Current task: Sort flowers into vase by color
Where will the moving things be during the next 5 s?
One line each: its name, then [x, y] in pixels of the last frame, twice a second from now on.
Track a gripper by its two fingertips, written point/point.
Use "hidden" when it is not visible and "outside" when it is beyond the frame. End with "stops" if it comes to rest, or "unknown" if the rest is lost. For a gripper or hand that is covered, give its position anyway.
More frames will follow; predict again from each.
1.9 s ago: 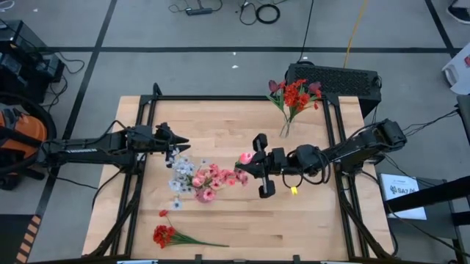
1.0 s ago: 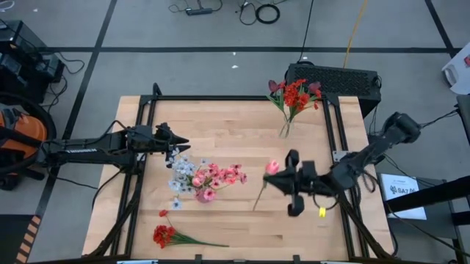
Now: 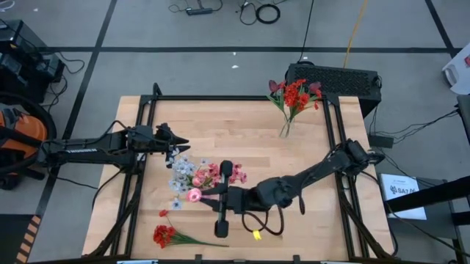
pink tulip: [197, 196] [192, 193] [189, 189] [188, 185] [186, 184] [185, 180] [185, 172] [185, 166] [185, 162] [184, 159] [181, 160]
pink glass vase: [205, 194] [205, 194] [204, 192] [202, 188] [202, 184] [201, 180] [202, 176] [203, 173] stops
light blue flower bunch: [184, 178] [184, 177] [184, 173] [182, 166] [181, 159] [184, 151] [184, 145] [184, 146] [188, 144] [190, 142] [191, 142]
pink blossom bunch: [218, 177] [218, 174] [217, 170] [215, 167] [213, 164] [211, 160] [211, 156] [212, 153] [213, 150] [214, 148] [216, 148]
robot's left gripper: [189, 142]/[190, 147] [188, 142]/[190, 147] [188, 142]/[190, 147] [188, 142]/[190, 147] [189, 147]/[190, 153] [189, 149]/[189, 154] [189, 149]/[189, 154] [191, 153]/[192, 159] [198, 155]/[198, 160] stops
robot's right gripper: [191, 196]/[191, 196] [188, 186]/[188, 186] [187, 185]/[187, 185] [186, 182]/[186, 182] [182, 183]/[182, 183] [182, 179]/[182, 179] [181, 172]/[181, 172] [181, 166]/[181, 166] [182, 163]/[182, 163] stops

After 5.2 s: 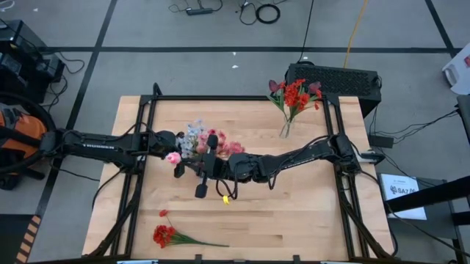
pink tulip: [180, 161] [182, 158] [182, 156] [188, 156] [194, 156] [238, 165] [258, 180] [257, 186] [251, 188] stops
robot's right gripper: [180, 159]/[180, 159] [181, 155]/[181, 155] [181, 153]/[181, 153] [180, 152]/[180, 152] [188, 152]/[188, 152] [232, 166]/[232, 166] [251, 185]/[251, 185] [239, 183]/[239, 182] [240, 188]/[241, 182] [264, 198]/[265, 191] [273, 197]/[274, 190]

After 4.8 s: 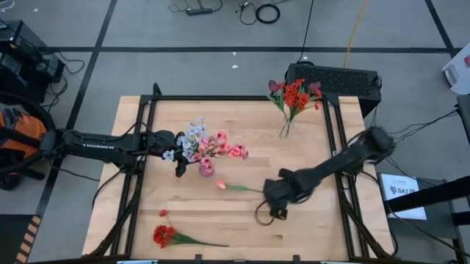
pink tulip: [250, 189] [250, 189] [250, 189] [238, 185] [217, 179] [197, 173] [181, 174] [176, 164] [173, 161] [169, 159] [173, 166]
robot's right gripper: [274, 201]/[275, 194] [270, 198]/[271, 192] [270, 199]/[271, 197] [275, 212]/[275, 212] [269, 202]/[269, 202] [217, 179]/[218, 179] [186, 173]/[186, 173] [189, 163]/[189, 163] [190, 160]/[190, 160] [189, 158]/[189, 157] [194, 163]/[194, 163]

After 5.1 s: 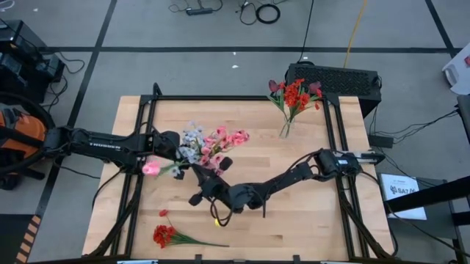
pink tulip: [175, 168] [171, 163] [166, 161] [162, 164] [175, 163] [200, 172] [217, 179] [223, 181] [221, 187] [191, 195] [177, 192]
robot's left gripper: [204, 160]/[202, 166] [205, 159]/[203, 165] [205, 159]/[203, 165] [205, 159]/[203, 165] [205, 158]/[203, 165] [204, 159]/[202, 165] [197, 158]/[197, 164] [195, 164]/[195, 170] [195, 176]/[194, 183] [190, 190]/[187, 197] [187, 193]/[184, 200]
robot's right gripper: [193, 162]/[193, 162] [192, 160]/[192, 160] [195, 162]/[195, 162] [191, 164]/[191, 164] [201, 168]/[201, 168] [223, 188]/[223, 188] [240, 202]/[240, 202] [248, 198]/[248, 198] [244, 198]/[244, 198] [212, 201]/[212, 201] [198, 202]/[198, 202]

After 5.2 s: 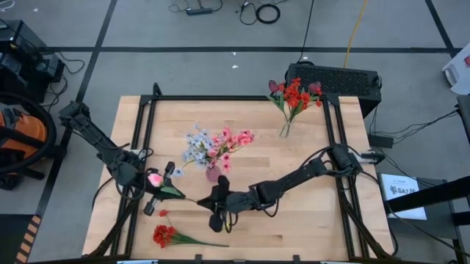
pink tulip: [174, 191] [175, 192] [179, 191] [179, 191] [179, 190] [179, 187] [199, 188] [224, 191] [242, 187] [243, 177] [236, 185]
robot's left gripper: [185, 198]/[184, 199] [184, 199]/[184, 199] [185, 197]/[185, 197] [186, 196]/[186, 196] [187, 195]/[187, 195] [188, 193]/[188, 193] [189, 192]/[188, 194] [185, 187]/[182, 194] [183, 184]/[181, 191] [188, 172]/[187, 178] [190, 163]/[190, 169]
robot's right gripper: [197, 202]/[197, 202] [199, 205]/[200, 203] [194, 192]/[195, 187] [182, 192]/[184, 187] [180, 189]/[182, 185] [179, 187]/[180, 182] [180, 186]/[180, 186] [217, 184]/[217, 184] [244, 185]/[244, 185] [246, 174]/[246, 174] [237, 185]/[237, 185]

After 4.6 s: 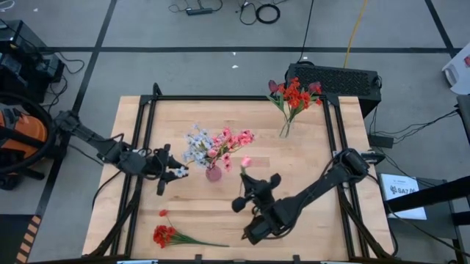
pink tulip: [243, 175] [234, 188] [250, 170] [239, 167] [227, 163] [220, 158] [211, 157] [209, 158] [213, 161] [218, 163] [221, 165]
pink blossom bunch: [226, 146] [226, 146] [226, 146] [226, 145] [226, 143] [225, 139] [224, 136] [222, 136] [223, 134] [224, 133] [227, 133]
robot's right gripper: [243, 173]/[243, 173] [233, 188]/[233, 188] [246, 171]/[246, 171] [226, 163]/[226, 163] [222, 161]/[222, 161] [217, 157]/[217, 157] [208, 157]/[208, 157] [206, 161]/[206, 160] [206, 162]/[206, 158] [218, 161]/[221, 151] [228, 164]/[231, 153]

